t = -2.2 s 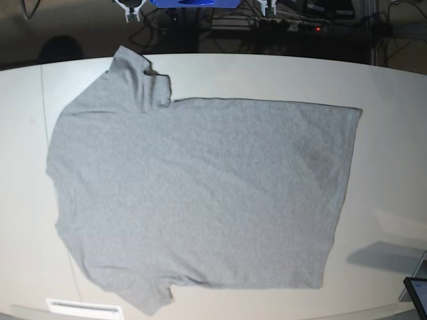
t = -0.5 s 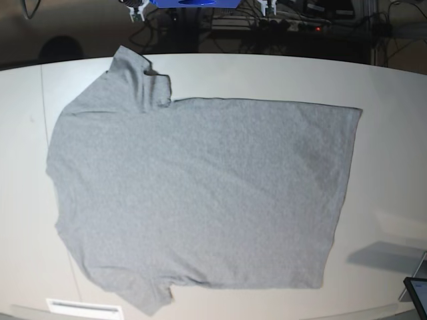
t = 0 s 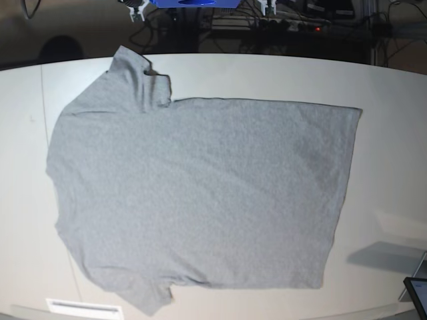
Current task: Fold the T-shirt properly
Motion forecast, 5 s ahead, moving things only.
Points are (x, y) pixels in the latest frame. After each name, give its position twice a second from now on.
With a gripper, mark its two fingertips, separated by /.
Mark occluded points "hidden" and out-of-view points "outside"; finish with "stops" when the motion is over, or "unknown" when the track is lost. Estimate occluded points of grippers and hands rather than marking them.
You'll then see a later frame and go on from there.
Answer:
robot's left gripper: outside outside outside outside outside (366, 18)/(366, 18) (405, 69)/(405, 69) (416, 93)/(416, 93) (407, 63)/(407, 63) (402, 69)/(402, 69) (400, 82)/(400, 82)
robot's right gripper: outside outside outside outside outside (71, 32)/(71, 32) (82, 115)/(82, 115) (77, 128)/(76, 128) (61, 122)/(61, 121) (63, 118)/(63, 108) (60, 124)/(61, 108)

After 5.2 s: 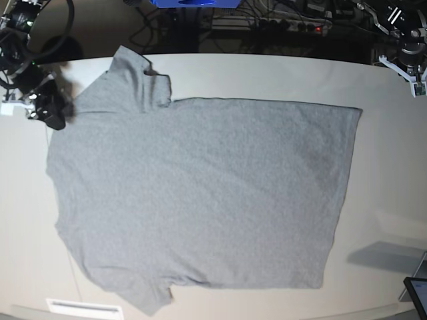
robot's left gripper: (406, 75)/(406, 75) (402, 76)/(402, 76) (404, 81)/(389, 83) (410, 78)/(384, 84) (404, 89)/(387, 94) (410, 87)/(394, 90) (388, 102)/(373, 100) (369, 116)/(352, 109) (392, 69)/(371, 67) outside/(419, 97) outside
robot's right gripper: (62, 124)/(63, 110) (67, 121)/(67, 113) (69, 117)/(69, 116) (69, 117)/(69, 116) (71, 115)/(71, 115) (72, 115)/(72, 114) (73, 116)/(72, 115) (74, 117)/(74, 116) (74, 117)/(74, 116) (75, 117)/(75, 116) (90, 124)/(90, 123)

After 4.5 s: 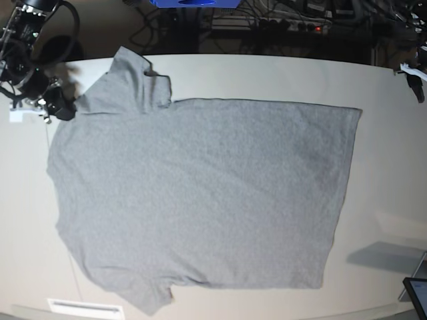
robot's left gripper: outside/(419, 97) outside (405, 138)/(386, 149) (388, 129)/(369, 138) (387, 113)/(368, 122) (390, 95)/(361, 100) (391, 87)/(363, 92) (341, 99)/(314, 97) (361, 75)/(335, 78) (341, 96)/(315, 96) (328, 99)/(317, 99)
robot's right gripper: (75, 117)/(75, 116) (90, 124)/(90, 123) (87, 126)/(87, 126) (73, 136)/(73, 135) (52, 127)/(51, 126) (55, 127)/(55, 126) (71, 131)/(71, 130) stops

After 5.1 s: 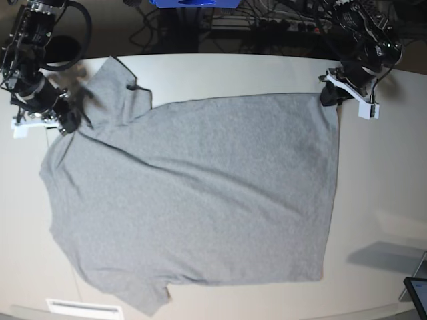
grey T-shirt: (186, 186) (202, 176) (207, 175) (210, 177) (213, 178) (211, 184) (210, 192) (207, 202) (206, 208) stops
robot's left gripper: (326, 98)/(320, 98) (353, 89)/(352, 89) (357, 95)/(355, 95) (365, 98)/(363, 98) (375, 112)/(374, 112) (367, 128)/(366, 129) (373, 155)/(372, 155) (380, 157)/(379, 158) (380, 163)/(379, 163) (363, 169)/(362, 169) (351, 167)/(350, 167)
robot's right gripper: (72, 131)/(71, 130) (72, 131)/(72, 130) (99, 123)/(98, 122) (93, 141)/(93, 140) (94, 155)/(93, 154) (90, 167)/(90, 166) (89, 180)/(89, 180) (79, 190)/(79, 190) (77, 197)/(77, 196) (81, 189)/(81, 188) (80, 188)/(80, 188)

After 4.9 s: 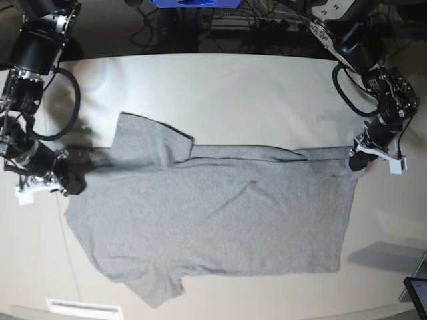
robot's left gripper: (351, 167)/(350, 167) (353, 165)/(353, 165) (382, 158)/(371, 164) (388, 131)/(373, 133) (385, 120)/(370, 122) (385, 120)/(370, 122) (386, 120)/(371, 122) (385, 120)/(370, 122) (385, 119)/(370, 121) (385, 117)/(370, 119) (384, 108)/(369, 109)
robot's right gripper: (79, 192)/(78, 191) (81, 195)/(74, 183) (69, 192)/(61, 182) (100, 132)/(95, 122) (121, 124)/(117, 114) (123, 130)/(118, 120) (121, 126)/(120, 126) (123, 155)/(123, 154) (132, 187)/(132, 186) (164, 213)/(164, 212) (159, 230)/(158, 229)

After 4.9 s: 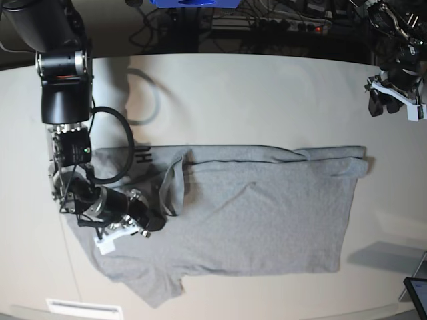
robot's left gripper: (384, 109)/(369, 111) (379, 101)/(364, 103) (378, 98)/(363, 100) (378, 96)/(363, 98) (378, 96)/(363, 98) (378, 98)/(363, 99) (395, 124)/(377, 125) (390, 140)/(375, 146) (375, 161)/(360, 167) (366, 158)/(353, 164) (366, 159)/(354, 165)
robot's right gripper: (161, 226)/(160, 226) (153, 235)/(152, 234) (148, 244)/(148, 243) (141, 253)/(141, 252) (137, 257)/(137, 256) (141, 250)/(134, 240) (159, 203)/(147, 197) (154, 166)/(143, 161) stops

